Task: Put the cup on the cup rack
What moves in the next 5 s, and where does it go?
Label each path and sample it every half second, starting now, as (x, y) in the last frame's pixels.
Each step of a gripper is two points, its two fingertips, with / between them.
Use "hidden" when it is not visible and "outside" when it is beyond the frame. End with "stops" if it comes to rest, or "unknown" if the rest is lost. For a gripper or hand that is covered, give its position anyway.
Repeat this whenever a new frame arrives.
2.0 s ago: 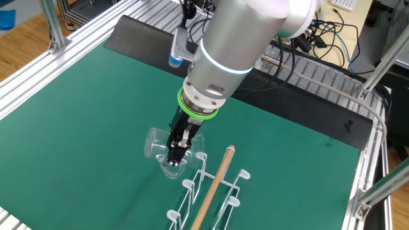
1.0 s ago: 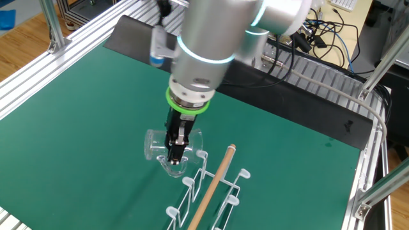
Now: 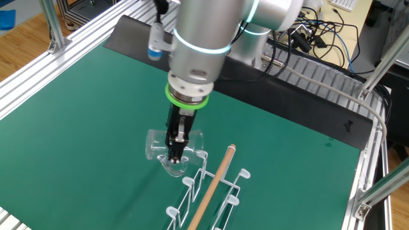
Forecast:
clear glass cup: (174, 148) (185, 149) (186, 147) (188, 149) (190, 150) (192, 150) (193, 151) (193, 152) stops
gripper: (171, 163)/(171, 140) (181, 163)/(181, 140) (183, 162)/(181, 140) (184, 163)/(182, 142) (186, 165)/(184, 143) (187, 166)/(185, 144) (188, 166)/(185, 144) (190, 166)/(187, 143) (192, 164)/(189, 141) (198, 164)/(194, 136) (201, 160)/(194, 130)

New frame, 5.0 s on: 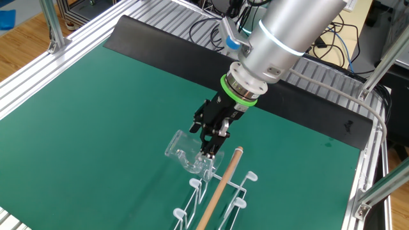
gripper: (200, 160)/(194, 131) (199, 149)/(192, 124) (189, 148)/(180, 124) (183, 143)/(172, 116) (174, 143)/(162, 117) (172, 140)/(165, 125) (179, 137)/(175, 126) (179, 127)/(174, 119) (164, 123)/(164, 123) (158, 133)/(158, 133) (156, 143)/(156, 143)

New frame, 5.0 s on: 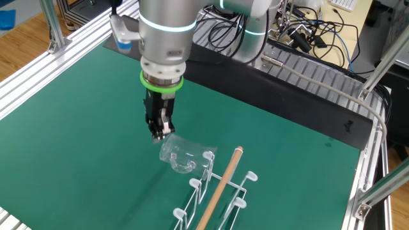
clear glass cup: (188, 157) (193, 157) (199, 158) (197, 164) (192, 175) (189, 181) stops
white wire cup rack with wooden handle: (214, 196) (218, 197) (222, 198) stops
gripper: (156, 141)/(156, 141) (157, 147)/(157, 147) (169, 145)/(169, 145) (172, 141)/(172, 141) (165, 140)/(165, 139) (164, 143)/(162, 139) (165, 142)/(163, 137) (164, 142)/(162, 138) (164, 142)/(162, 138) (169, 150)/(167, 145) (170, 152)/(170, 152)

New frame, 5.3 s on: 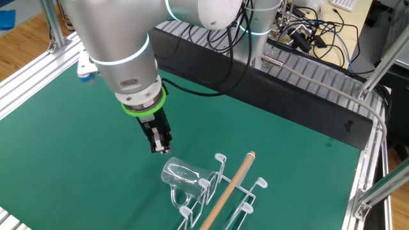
gripper: (167, 151)/(167, 151) (172, 155)/(172, 145) (170, 161)/(175, 137) (168, 165)/(178, 141) (170, 170)/(181, 146) (175, 172)/(186, 148) (176, 180)/(189, 149) (175, 181)/(185, 151) (177, 184)/(188, 156) (179, 187)/(187, 164) (179, 189)/(188, 165)

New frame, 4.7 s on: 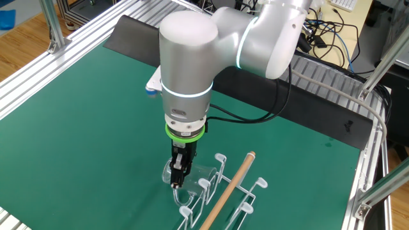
clear glass cup: (189, 180) (189, 180) (189, 180) (186, 179) (182, 179) (179, 177) (173, 173) (171, 169) (172, 161) (178, 157) (184, 154)
gripper: (179, 187)/(187, 165) (179, 190)/(189, 163) (179, 194)/(190, 166) (180, 195)/(188, 167) (177, 191)/(183, 168) (172, 191)/(177, 167) (167, 188)/(170, 162) (167, 182)/(169, 155) (166, 177)/(166, 150) (171, 172)/(170, 144) (178, 170)/(177, 142)

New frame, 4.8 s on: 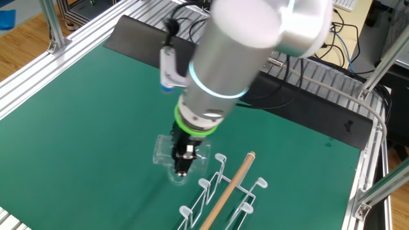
clear glass cup: (181, 156) (187, 151) (190, 149) (196, 147) (202, 144) (203, 144) (203, 144) (205, 144) (206, 147) (207, 150) (208, 152)
gripper: (175, 170)/(174, 143) (181, 166)/(180, 138) (182, 162)/(183, 134) (186, 159)/(188, 131) (191, 159)/(195, 131) (192, 157)/(197, 131) (193, 157)/(196, 132) (197, 162)/(198, 137) (199, 157)/(198, 133) (200, 162)/(198, 138) (201, 164)/(199, 139)

